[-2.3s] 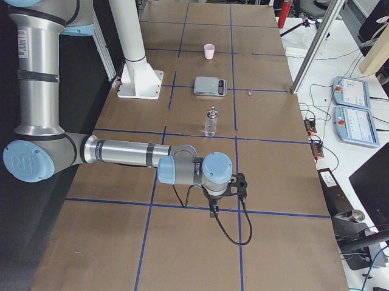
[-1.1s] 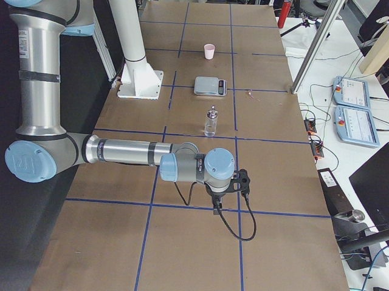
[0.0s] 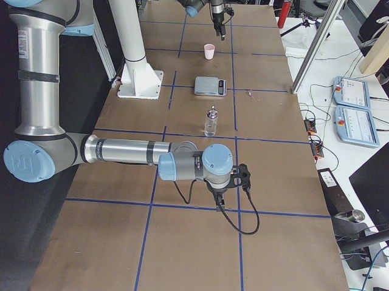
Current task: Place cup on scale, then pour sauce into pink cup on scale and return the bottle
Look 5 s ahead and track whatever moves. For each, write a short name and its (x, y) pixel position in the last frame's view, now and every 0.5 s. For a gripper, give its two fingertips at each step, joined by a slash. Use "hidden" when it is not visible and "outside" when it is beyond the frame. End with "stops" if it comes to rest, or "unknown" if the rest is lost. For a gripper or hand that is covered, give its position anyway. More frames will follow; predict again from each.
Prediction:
robot's left gripper: (219, 36)/(224, 40) (213, 40)/(218, 44) (207, 40)/(211, 45) (205, 40)/(208, 45) (206, 42)/(210, 47) (206, 43)/(210, 48) (207, 44)/(210, 49) (208, 46)/(209, 49) (209, 45)/(209, 45) (213, 39)/(213, 39) (213, 49)/(213, 49)

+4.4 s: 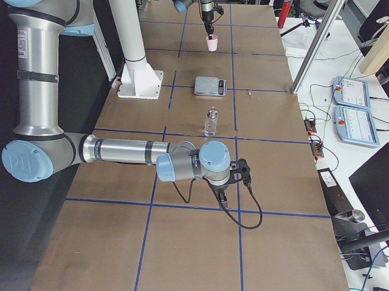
pink cup: (212, 43) (212, 53) (213, 64) (210, 70) (208, 76) stops
robot's left gripper: (211, 39)/(211, 40) (214, 45)/(215, 45) (211, 60)/(211, 60) (211, 68)/(211, 68) (206, 72)/(206, 72) (205, 73)/(205, 73) (204, 73)/(206, 74) (201, 65)/(207, 70) (205, 51)/(212, 56) (217, 36)/(224, 40) (222, 28)/(229, 32)
robot's right gripper: (218, 180)/(222, 202) (217, 181)/(221, 202) (217, 180)/(222, 202) (218, 180)/(222, 201) (218, 180)/(223, 201) (218, 180)/(223, 201) (218, 179)/(223, 201) (219, 179)/(223, 201) (217, 163)/(221, 184) (209, 124)/(210, 143) (202, 103)/(199, 118)

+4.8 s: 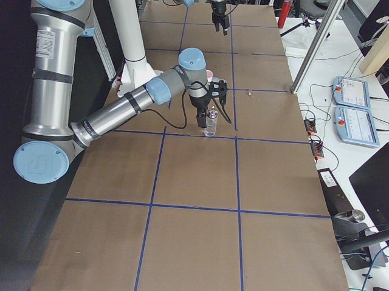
robot's left gripper: (220, 31)/(227, 35) (225, 25)/(231, 29) (227, 21)/(230, 27) (231, 14)/(230, 21) (234, 6)/(232, 15) (236, 4)/(233, 12) stops
robot's right gripper: (205, 108)/(203, 124) (198, 100)/(195, 113) (196, 101)/(195, 114) (200, 111)/(200, 123) (201, 119)/(202, 131) (203, 120)/(203, 131) (203, 122)/(204, 132) (206, 122)/(206, 133) (209, 119)/(210, 130) (212, 119)/(213, 130) (215, 116)/(217, 123)

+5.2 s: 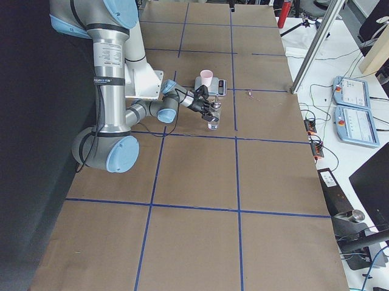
clear glass sauce bottle: (215, 115) (218, 97) (221, 81) (219, 81) (217, 82) (216, 82) (216, 83) (216, 84) (218, 80) (219, 76) (219, 77)
robot's left gripper: (237, 3)/(234, 11) (236, 1)/(234, 9) outside/(231, 4) outside/(228, 1) stops
robot's right gripper: (217, 111)/(219, 118) (220, 92)/(223, 97) (223, 81)/(227, 83) (220, 78)/(225, 76) (217, 82)/(222, 77) (216, 84)/(221, 77) (215, 87)/(220, 79) (217, 88)/(222, 79) (219, 84)/(223, 74) (221, 82)/(224, 71) (221, 81)/(224, 71)

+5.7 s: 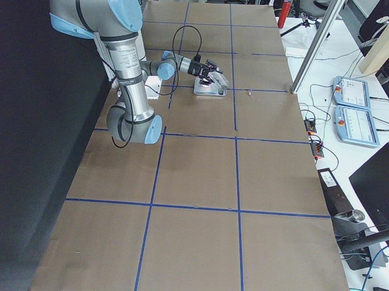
clear glass sauce bottle: (218, 79) (215, 77) (212, 76) (209, 78) (209, 94) (213, 109) (215, 119) (215, 123) (215, 125) stops
robot's right gripper: (219, 83)/(223, 74) (217, 82)/(221, 75) (214, 77)/(218, 74) (211, 83)/(215, 85) (211, 91)/(214, 97) (216, 109)/(218, 117) (217, 118)/(217, 127) (218, 121)/(217, 129) (218, 125)/(217, 133) stops

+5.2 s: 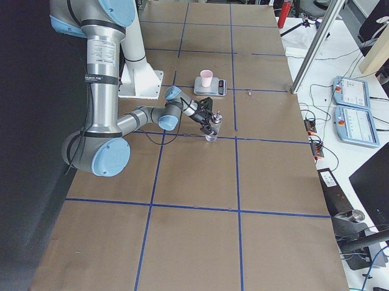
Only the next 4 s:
robot's right gripper: (217, 125)/(217, 134) (216, 122)/(215, 134) (209, 121)/(208, 132) (195, 120)/(193, 129) (185, 103)/(183, 112) (190, 89)/(189, 100) (208, 93)/(209, 107) (223, 130)/(229, 147) (226, 161)/(232, 180)

